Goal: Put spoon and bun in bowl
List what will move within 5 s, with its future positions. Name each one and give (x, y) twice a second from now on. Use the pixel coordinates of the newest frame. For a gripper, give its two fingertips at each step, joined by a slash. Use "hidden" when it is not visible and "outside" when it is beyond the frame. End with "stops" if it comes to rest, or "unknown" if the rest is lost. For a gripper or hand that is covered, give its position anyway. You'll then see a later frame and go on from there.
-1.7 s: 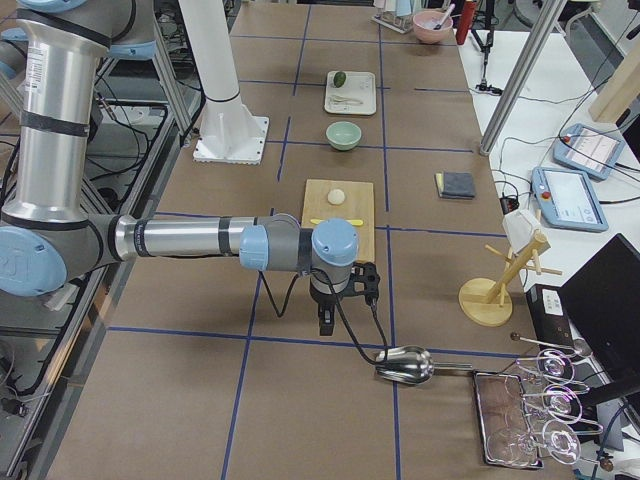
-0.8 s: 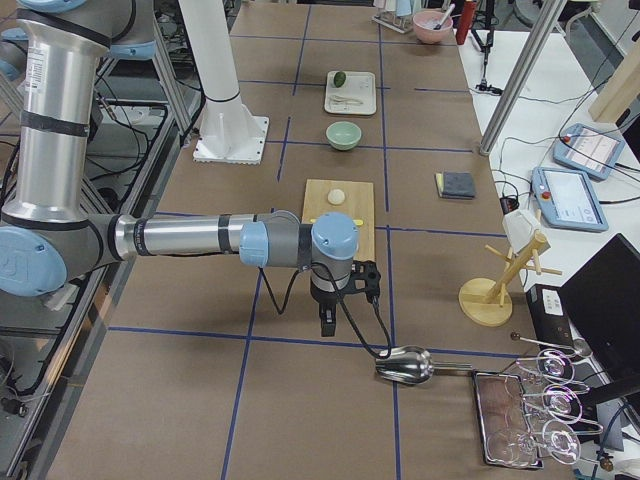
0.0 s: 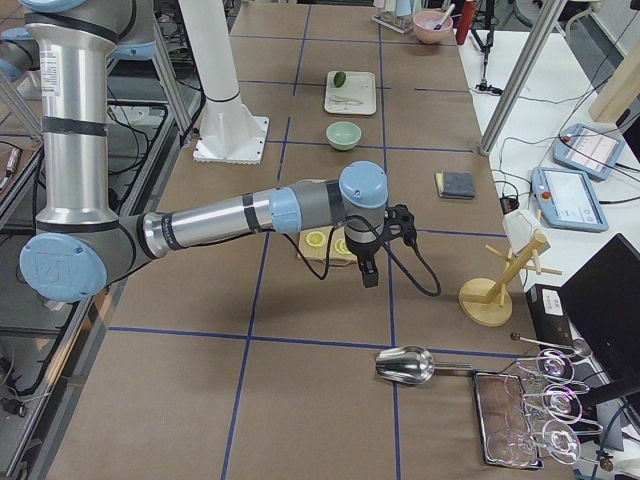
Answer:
white spoon: (346, 100) (346, 100) (346, 100) (346, 100) (346, 100) (346, 100) (346, 100) (347, 98) (350, 98) (353, 107) (349, 126)
robot's left gripper: outside outside/(372, 6) (374, 29)/(365, 36) (363, 57)/(355, 66) (358, 83)/(354, 94) (352, 94)/(351, 102) (351, 99)/(350, 104) (352, 100)/(352, 102) (360, 97)/(361, 99) (359, 107)/(361, 109) (351, 127)/(353, 129)

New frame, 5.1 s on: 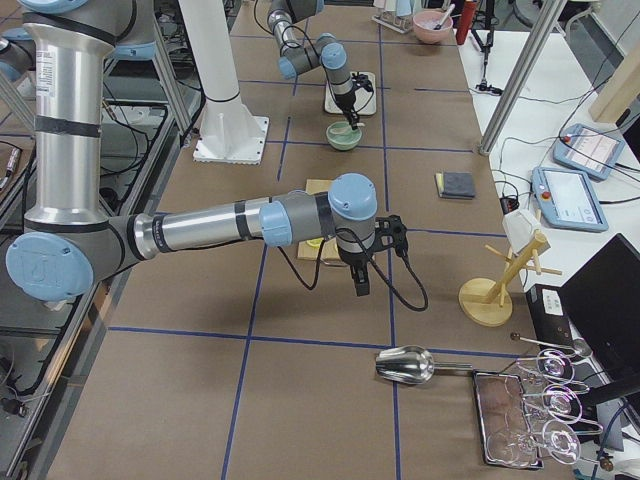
robot's left gripper: (351, 128)/(353, 130) (349, 126)/(352, 131) (347, 104)/(348, 117) (374, 67)/(368, 80) (392, 21)/(383, 33) outside/(373, 8) outside stops
robot's right gripper: (354, 257)/(361, 290) (354, 257)/(361, 290) (355, 257)/(362, 290) (359, 252)/(366, 285) (371, 228)/(380, 258) (369, 187)/(378, 212) (353, 168)/(359, 190) (340, 174)/(344, 193) (336, 177)/(340, 195) (337, 182)/(342, 200) (336, 185)/(341, 201)

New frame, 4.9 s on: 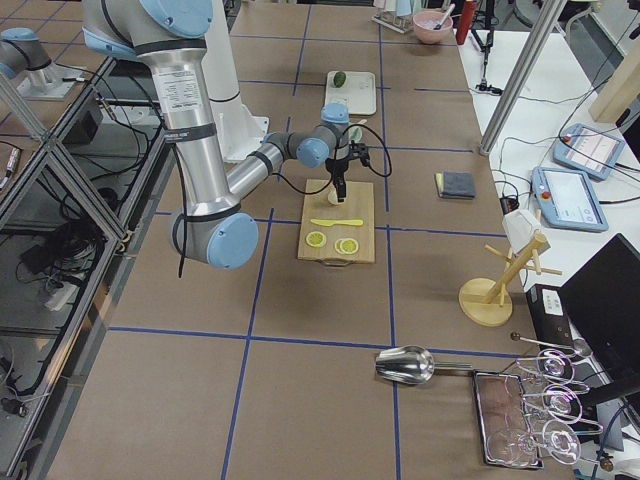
round white bun: (336, 196) (337, 193) (339, 179) (345, 145) (349, 129) (347, 133) (346, 137) hidden hidden hidden hidden
robot's right gripper: (336, 185)/(341, 202) (338, 190)/(339, 195) (341, 180)/(341, 181) (349, 138)/(349, 139) (351, 127)/(351, 127) (347, 133)/(347, 135) (349, 129)/(348, 137) (369, 132)/(371, 149) (387, 180)/(397, 201) (373, 263)/(385, 290) (342, 302)/(344, 338)

